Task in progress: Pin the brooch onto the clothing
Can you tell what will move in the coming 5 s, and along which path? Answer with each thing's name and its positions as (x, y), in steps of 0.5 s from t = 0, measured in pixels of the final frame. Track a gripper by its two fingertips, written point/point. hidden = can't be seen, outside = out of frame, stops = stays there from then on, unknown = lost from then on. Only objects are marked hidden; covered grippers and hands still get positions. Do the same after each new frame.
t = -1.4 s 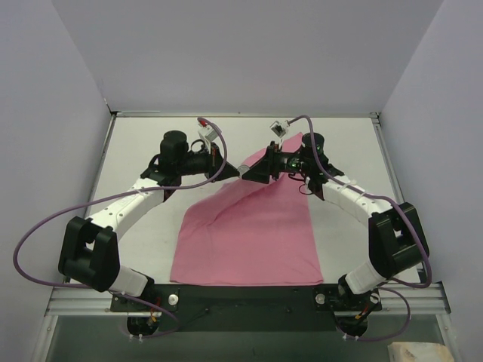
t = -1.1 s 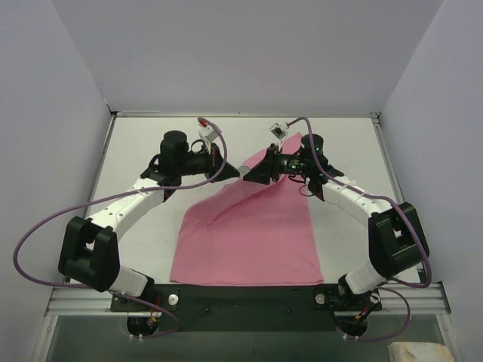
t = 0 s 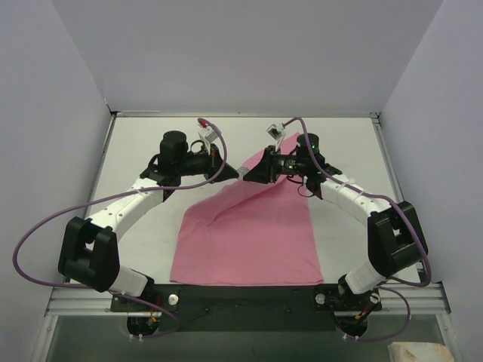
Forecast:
round silver brooch: (242, 172) (243, 172) (243, 171) (243, 171) (243, 170) (242, 169) (242, 169) (242, 169) (241, 170) (240, 171) (234, 164)
robot's left gripper: (239, 174)/(239, 174) (239, 175)/(239, 175) (241, 175)/(241, 175) (240, 174)/(240, 174) (240, 173)/(240, 173) (239, 171)/(239, 171) (239, 172)/(239, 172) (238, 171)/(238, 171) (237, 174)/(237, 174) (236, 174)/(236, 174) (232, 163)/(232, 163)
robot's right gripper: (243, 178)/(244, 176) (242, 179)/(244, 178) (243, 176)/(245, 176) (242, 175)/(244, 175) (242, 174)/(244, 174) (242, 173)/(244, 172) (242, 173)/(244, 173) (243, 172)/(244, 172) (242, 168)/(247, 167) (247, 166)/(260, 161) (256, 169)/(273, 170)

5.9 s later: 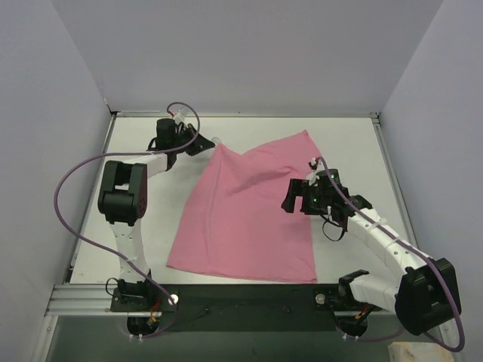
pink t-shirt: (251, 213) (246, 209) (246, 209) (246, 209) (246, 209) (247, 208) (251, 203) (252, 203) (252, 203) (253, 201) (255, 190)
round silver brooch: (216, 142) (213, 150) stops
robot's left gripper: (213, 144)/(213, 144) (194, 150)/(205, 142) (173, 179)/(188, 169) (157, 212)/(173, 200) (155, 230)/(171, 218) (156, 233)/(173, 222) (166, 240)/(183, 230) (176, 260)/(192, 252) (177, 269)/(193, 261) (181, 269)/(190, 265) (188, 257)/(188, 257)
robot's right gripper: (283, 206)/(307, 207) (290, 220)/(316, 223) (291, 235)/(318, 239) (290, 256)/(317, 261) (297, 270)/(312, 274) (302, 267)/(304, 268) (313, 246)/(315, 247) (317, 244)/(319, 245) (316, 245)/(318, 247) (315, 244)/(317, 246) (311, 239)/(313, 240)

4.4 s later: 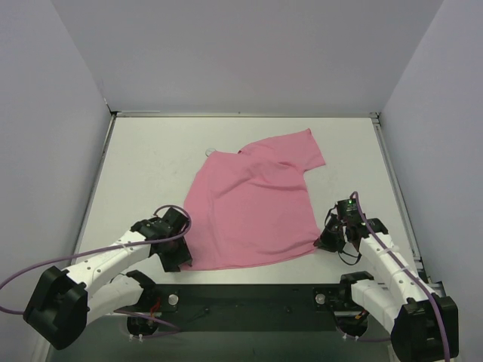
pink t-shirt: (252, 203) (255, 192) (257, 181) (251, 151) (239, 150) (236, 188) (245, 199) (245, 165) (244, 128) (243, 147) (243, 174)
robot's left gripper: (179, 270)/(190, 264) (187, 261)/(187, 261) (195, 185)/(195, 185) (185, 114)/(185, 114) (149, 90)/(149, 90) (135, 88)/(135, 88) (162, 81)/(162, 81) (169, 65)/(169, 65) (156, 61)/(156, 61) (151, 95)/(151, 95) (136, 103)/(136, 103)
robot's right gripper: (315, 244)/(317, 246) (312, 241)/(314, 242) (306, 194)/(308, 195) (312, 128)/(313, 129) (330, 122)/(331, 122) (363, 130)/(365, 129) (339, 108)/(341, 107) (324, 69)/(326, 70) (338, 68)/(340, 68) (340, 110)/(341, 111) (365, 126)/(366, 125)

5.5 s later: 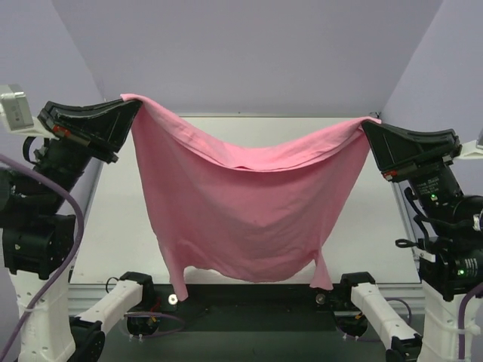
pink t-shirt: (245, 198) (244, 195) (240, 135) (242, 83) (248, 99) (248, 137) (248, 163) (249, 172) (251, 178) (253, 182) (254, 186)
round silver brooch: hidden hidden hidden hidden hidden hidden (214, 132) (213, 136) (213, 138) (215, 142) (216, 147)
robot's left gripper: (139, 94)/(139, 94) (177, 89)/(177, 89) (178, 37)/(178, 37) outside (178, 116)/(178, 116) (193, 188)/(193, 188) (190, 200)/(190, 200) (186, 215)/(186, 215) (186, 234)/(186, 234) (187, 244)/(187, 244) (184, 252)/(184, 252)
robot's right gripper: (367, 116)/(368, 116) (319, 95)/(320, 96) (305, 41)/(306, 42) (338, 4)/(339, 5) (318, 106)/(319, 107) (293, 198)/(294, 199) (302, 205)/(303, 206) (310, 222)/(311, 224) (314, 237)/(315, 239) (316, 246)/(317, 248) (317, 254)/(319, 255)

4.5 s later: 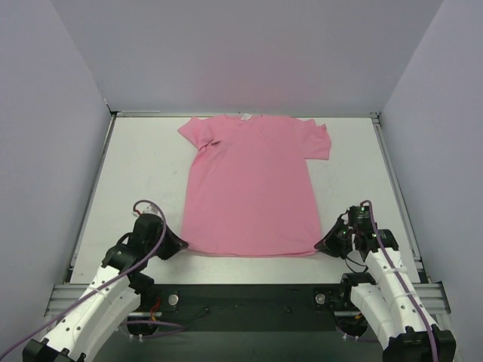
pink t-shirt: (254, 183) (254, 187) (254, 192) (254, 197) stops
round silver brooch: (215, 143) (216, 147) (216, 151) (215, 155) stops
robot's left gripper: (186, 245)/(186, 245) (184, 252)/(184, 252) (185, 260)/(185, 260) (186, 268)/(186, 268) (175, 265)/(189, 258) (173, 254)/(196, 244) (176, 201)/(200, 193) (162, 149)/(186, 140) (176, 137)/(195, 130) (191, 130)/(209, 128) (200, 141)/(216, 142)
robot's right gripper: (316, 247)/(318, 248) (317, 255)/(319, 256) (318, 262)/(320, 264) (318, 267)/(320, 268) (307, 252)/(331, 267) (307, 238)/(331, 254) (302, 178)/(325, 193) (312, 140)/(333, 156) (302, 142)/(320, 157) (299, 148)/(316, 163) (299, 146)/(316, 162)

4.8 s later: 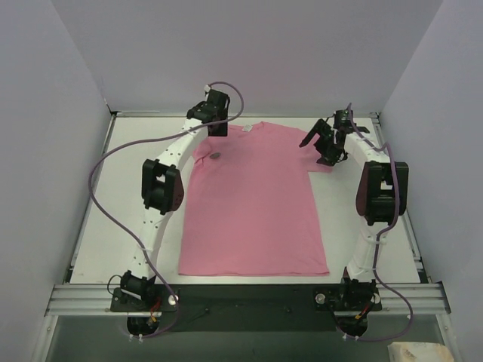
robot's left gripper: (202, 134)/(219, 134) (200, 145)/(214, 146) (199, 146)/(199, 146) (190, 142)/(190, 142) (188, 145)/(189, 145) (198, 137)/(213, 139) (199, 148)/(211, 150) (203, 153)/(203, 153) (182, 155)/(182, 155) (165, 164)/(165, 164) (157, 178)/(171, 170)
robot's right gripper: (300, 146)/(317, 162) (302, 145)/(318, 162) (303, 147)/(318, 163) (302, 148)/(317, 164) (299, 150)/(314, 166) (282, 157)/(298, 171) (279, 160)/(295, 175) stops

